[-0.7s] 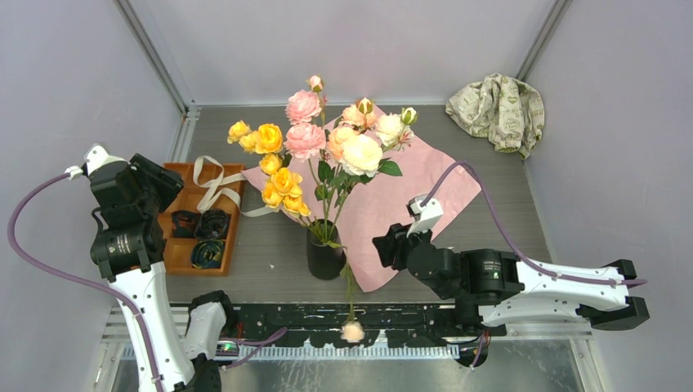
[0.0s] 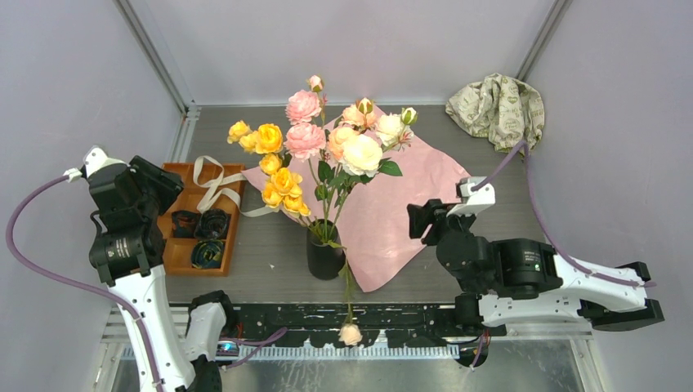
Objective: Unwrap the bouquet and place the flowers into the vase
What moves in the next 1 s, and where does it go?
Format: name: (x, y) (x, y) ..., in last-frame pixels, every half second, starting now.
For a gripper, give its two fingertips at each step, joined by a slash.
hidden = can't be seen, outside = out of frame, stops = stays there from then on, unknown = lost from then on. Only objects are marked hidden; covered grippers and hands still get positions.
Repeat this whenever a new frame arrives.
robot's left gripper: (164, 188)/(176, 174) (150, 181)/(164, 165) (147, 182)/(162, 165)
robot's right gripper: (408, 205)/(429, 204) (445, 170)/(471, 173) (476, 166)/(498, 171)

